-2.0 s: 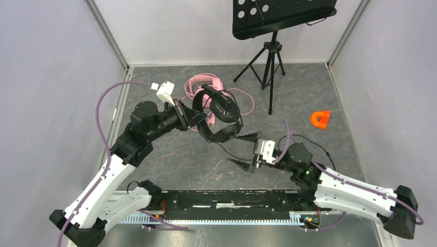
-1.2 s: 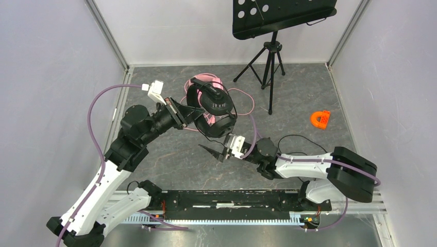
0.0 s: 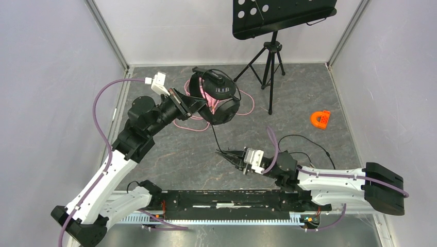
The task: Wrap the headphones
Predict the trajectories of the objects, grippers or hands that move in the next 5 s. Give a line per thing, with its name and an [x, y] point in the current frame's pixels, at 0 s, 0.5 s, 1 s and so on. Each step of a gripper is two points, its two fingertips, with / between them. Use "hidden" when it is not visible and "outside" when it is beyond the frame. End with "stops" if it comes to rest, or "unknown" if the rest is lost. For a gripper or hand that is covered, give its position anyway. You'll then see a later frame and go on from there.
black wired headphones: [214, 96] [216, 93] [217, 100] [216, 118] [213, 128] [213, 129] [205, 119] [205, 135] [206, 155] [210, 161] [210, 150]
robot's left gripper: [206, 100]/[206, 100] [205, 98]/[206, 98] [205, 104]/[206, 103] [197, 117]/[198, 117] [198, 126]/[199, 127] [198, 126]/[199, 126] [186, 119]/[187, 119] [189, 122]/[190, 122] [199, 142]/[200, 142] [201, 149]/[201, 149] [192, 141]/[192, 141]
robot's right gripper: [215, 151]/[215, 151] [218, 154]/[218, 154] [232, 146]/[232, 146] [242, 135]/[242, 135] [246, 127]/[246, 127] [241, 127]/[241, 127] [254, 122]/[254, 122] [270, 113]/[270, 113] [269, 95]/[269, 95] [257, 76]/[257, 76] [240, 78]/[240, 78]

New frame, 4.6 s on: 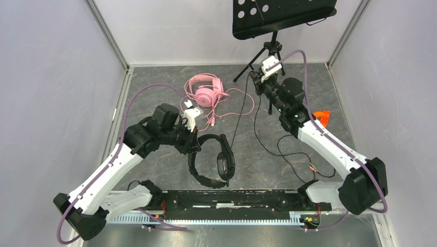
black wired headphones: [212, 161] [209, 146] [208, 130] [207, 111] [206, 99] [206, 98] [207, 102] [210, 109] [210, 113] [204, 110] [198, 110]
robot's left gripper: [200, 148]/[201, 149] [190, 139]/[191, 140] [187, 129]/[188, 130] [186, 119]/[187, 119] [191, 108]/[192, 108] [194, 108]/[194, 107] [198, 111]/[198, 110] [202, 118]/[202, 118] [201, 121]/[201, 121] [186, 114]/[187, 114] [174, 114]/[175, 114]
robot's right gripper: [251, 71]/[251, 71] [237, 83]/[237, 83] [224, 101]/[224, 101] [214, 130]/[214, 130] [220, 139]/[220, 139] [231, 132]/[231, 132] [237, 127]/[237, 127] [240, 124]/[240, 124] [234, 130]/[234, 130] [264, 117]/[264, 117] [258, 121]/[271, 115]

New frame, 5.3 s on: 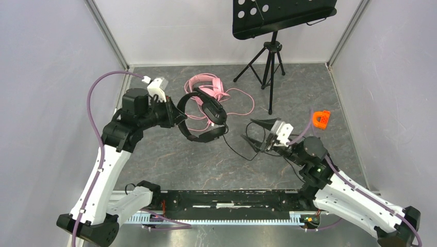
black wired headphones: [203, 116] [205, 121] [208, 127] [210, 132] [217, 149] [214, 146] [210, 143] [204, 138] [201, 136] [198, 134] [199, 129]
robot's left gripper: [185, 116]/[186, 116] [191, 118]/[192, 118] [197, 121]/[197, 121] [202, 128]/[202, 128] [209, 144]/[209, 144] [198, 139]/[199, 139] [191, 133]/[192, 134] [185, 127]/[186, 128] [181, 121]/[182, 121] [181, 112]/[182, 113] [181, 108]/[182, 109]
robot's right gripper: [240, 134]/[249, 119] [224, 151]/[227, 137] [227, 135]/[227, 135] [224, 120]/[224, 120] [226, 111]/[227, 110] [223, 109]/[223, 109] [225, 119]/[225, 118] [222, 123]/[222, 123] [219, 124]/[219, 124] [217, 129]/[217, 129] [213, 136]/[213, 136]

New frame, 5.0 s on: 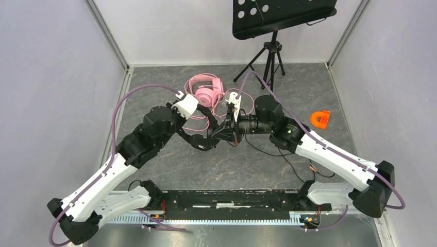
black wired headphones: [199, 128] [203, 125] [205, 119] [206, 116] [207, 114] [210, 113] [213, 112] [214, 108] stops
robot's left gripper: [181, 109]/[182, 109] [182, 114]/[183, 114] [185, 118]/[186, 118] [188, 117]/[189, 116] [188, 116]/[189, 116] [190, 114]/[191, 114] [195, 115]/[196, 115] [197, 111]/[198, 111] [199, 111]/[200, 111] [202, 112]/[203, 112] [203, 113]/[203, 113]
robot's right gripper: [212, 135]/[212, 135] [202, 126]/[202, 125] [200, 128]/[201, 126] [201, 128]/[202, 127] [200, 129]/[202, 125] [199, 125]/[199, 124] [201, 130]/[203, 127] [205, 135]/[207, 130] [216, 144]/[220, 134] [213, 145]/[219, 131] [210, 142]/[215, 130]

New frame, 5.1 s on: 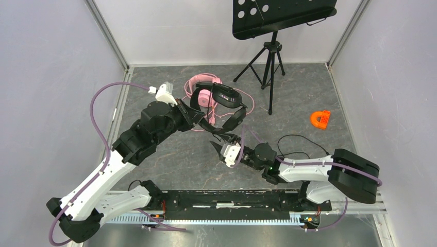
black wired headphones: [218, 107] [218, 107] [218, 108] [218, 106] [218, 102] [217, 113] [216, 124] [214, 135] [212, 145] [208, 153] [205, 151]
robot's left gripper: [203, 114]/[204, 113] [204, 113]/[205, 112] [202, 114]/[203, 113] [203, 111]/[203, 111] [202, 103]/[203, 103] [199, 110]/[200, 110] [198, 128]/[199, 128] [197, 132]/[198, 133] [199, 131]/[200, 131] [202, 128]/[202, 129] [203, 129]/[203, 130]
robot's right gripper: [210, 140]/[214, 132] [217, 140]/[217, 140] [230, 139]/[230, 139] [225, 149]/[225, 149] [222, 153]/[222, 153] [231, 145]/[231, 145] [235, 135]/[235, 135] [238, 127]/[238, 127] [242, 129]/[242, 129] [235, 146]/[235, 146] [227, 165]/[227, 165]

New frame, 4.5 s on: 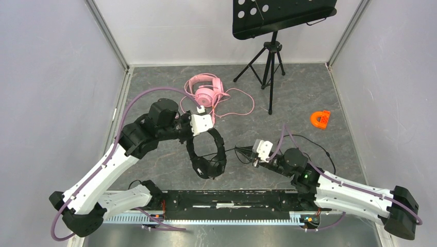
black wired headphones: [207, 154] [205, 151] [203, 148] [201, 141] [202, 131] [205, 121] [207, 111] [210, 120] [216, 144] [219, 160] [217, 166]
robot's left gripper: [202, 128]/[202, 129] [203, 128]/[203, 129] [202, 121]/[202, 122] [195, 113]/[195, 114] [191, 111]/[191, 112] [183, 102]/[184, 102] [186, 99]/[187, 100] [192, 102]/[193, 102] [206, 133]/[206, 134] [212, 146]/[212, 147] [211, 151]/[211, 151]
robot's right gripper: [235, 147]/[235, 147] [226, 165]/[226, 165] [220, 164]/[220, 164] [217, 163]/[217, 163] [219, 158]/[220, 152] [231, 154]/[238, 139] [228, 152]/[237, 135] [229, 144]/[229, 144] [229, 125]/[229, 125] [225, 125]/[228, 119] [224, 137]/[224, 134]

